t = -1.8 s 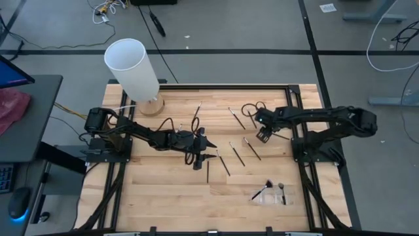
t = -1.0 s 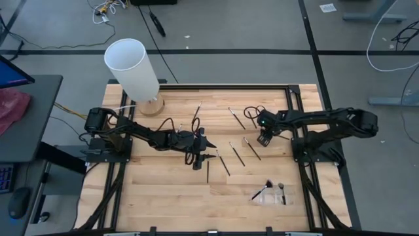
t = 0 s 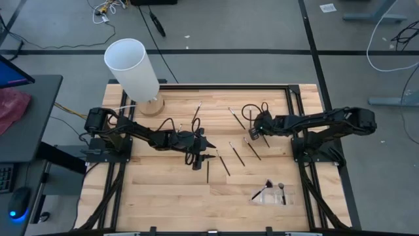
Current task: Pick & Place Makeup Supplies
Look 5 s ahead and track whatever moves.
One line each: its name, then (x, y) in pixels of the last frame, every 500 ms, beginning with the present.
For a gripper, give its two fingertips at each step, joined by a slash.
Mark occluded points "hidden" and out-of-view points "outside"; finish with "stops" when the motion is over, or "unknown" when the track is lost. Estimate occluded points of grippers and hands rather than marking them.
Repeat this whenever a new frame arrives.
black wide-headed makeup brush: (263, 135) (263, 135) (263, 134) (263, 134) (262, 133) (260, 132) (256, 136) (247, 155) (233, 170) (229, 169) (228, 165)
robot's left gripper: (216, 148)/(216, 156) (216, 148)/(215, 157) (216, 148)/(215, 157) (215, 149)/(215, 157) (215, 149)/(215, 158) (215, 151)/(214, 159) (215, 147)/(215, 155) (222, 148)/(220, 157) (221, 160)/(216, 170) (220, 167)/(217, 174) (220, 169)/(219, 170)
robot's right gripper: (258, 126)/(259, 126) (255, 125)/(257, 124) (255, 127)/(261, 124) (257, 130)/(261, 128) (259, 130)/(261, 128) (259, 130)/(259, 130) (249, 131)/(249, 131) (240, 152)/(240, 151) (228, 170)/(228, 170) (224, 169)/(224, 169) (222, 166)/(222, 165)

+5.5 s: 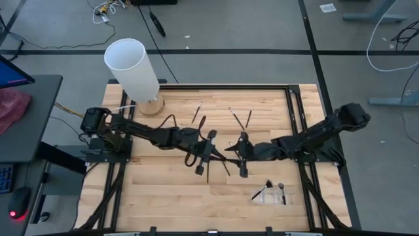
black wide-headed makeup brush: (227, 160) (225, 156) (225, 157) (225, 156) (238, 169) (251, 183) (258, 191) (256, 190) stops
robot's left gripper: (226, 157)/(226, 158) (226, 156)/(226, 157) (226, 156)/(226, 157) (226, 155)/(226, 157) (218, 148)/(216, 158) (219, 150)/(217, 158) (220, 150)/(218, 158) (220, 150)/(218, 158) (220, 150)/(218, 158) (220, 150)/(218, 158) (211, 140)/(211, 148)
robot's right gripper: (224, 161)/(225, 152) (229, 166)/(230, 157) (221, 163)/(222, 156) (222, 156)/(222, 156) (248, 173)/(248, 172) (259, 188)/(259, 188) (256, 189)/(256, 189) (253, 187)/(254, 185) (253, 187)/(255, 182) (251, 184)/(252, 179) (228, 155)/(230, 151)

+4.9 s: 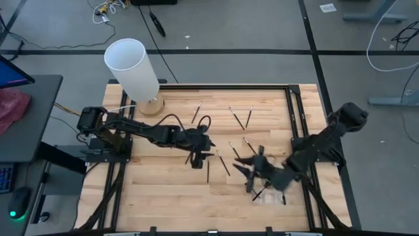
thin black makeup brush: (196, 112) (196, 112) (196, 112) (196, 112) (197, 113) (197, 117) (196, 121) (195, 123) stops
robot's left gripper: (215, 145)/(215, 153) (196, 123)/(199, 130) (193, 107)/(198, 111) (197, 109)/(202, 113) (199, 113)/(199, 114) (199, 120)/(199, 120) (198, 125)/(198, 125) stops
robot's right gripper: (232, 163)/(234, 159) (219, 140)/(222, 137) (210, 140)/(212, 137) (209, 143)/(211, 139) (209, 144)/(211, 141) (210, 153)/(212, 149) stops

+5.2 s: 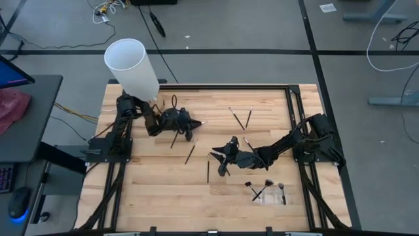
thin black makeup brush: (194, 125) (198, 131) (203, 138) (204, 141) (204, 142) (214, 144) (225, 148) (237, 151) (256, 168) (276, 184) (274, 190)
robot's left gripper: (201, 126)/(202, 127) (205, 127)/(205, 128) (208, 139)/(208, 140) (209, 142)/(209, 143) (209, 142)/(208, 143) (209, 142)/(208, 143) (209, 140)/(208, 144) (209, 139)/(208, 146) (209, 143)/(208, 150) stops
robot's right gripper: (210, 153)/(212, 149) (212, 153)/(214, 149) (213, 148)/(216, 143) (208, 149)/(210, 143) (208, 144)/(210, 140) (207, 143)/(208, 141) (214, 142)/(215, 142) (238, 150)/(238, 150) (274, 175)/(274, 175) (274, 189)/(274, 189) (276, 188)/(276, 188)

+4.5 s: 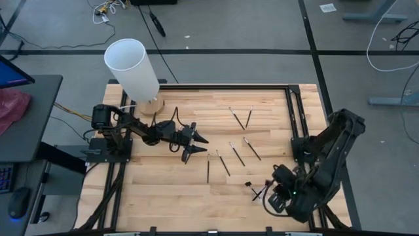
thin black makeup brush: (276, 184) (274, 190) (273, 195) (274, 197) stops
robot's right gripper: (274, 189)/(274, 189) (276, 188)/(276, 188) (271, 191)/(271, 191) (271, 189)/(275, 188) (280, 186)/(287, 183) (259, 161)/(265, 158) (247, 147)/(254, 142) (244, 144)/(251, 138) (249, 146)/(254, 141) (250, 146)/(254, 142) (254, 144)/(255, 143)

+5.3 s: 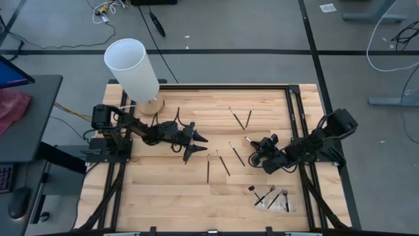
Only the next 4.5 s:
thin black makeup brush: (255, 146) (254, 146) (241, 151) (228, 156) (220, 159) (219, 158) (219, 158) (212, 149) (210, 148) (208, 147)
robot's left gripper: (209, 142)/(208, 149) (209, 142)/(208, 149) (209, 142)/(208, 149) (210, 151)/(208, 159) (212, 153)/(209, 163) (214, 157)/(213, 161) (215, 157)/(214, 158) (211, 147)/(211, 148) stops
robot's right gripper: (254, 143)/(255, 143) (250, 144)/(250, 144) (241, 145)/(241, 145) (222, 157)/(222, 156) (216, 158)/(216, 158) (215, 158)/(215, 158) (217, 153)/(218, 149) (216, 157)/(219, 147) (208, 153)/(210, 148) (208, 149)/(208, 149)

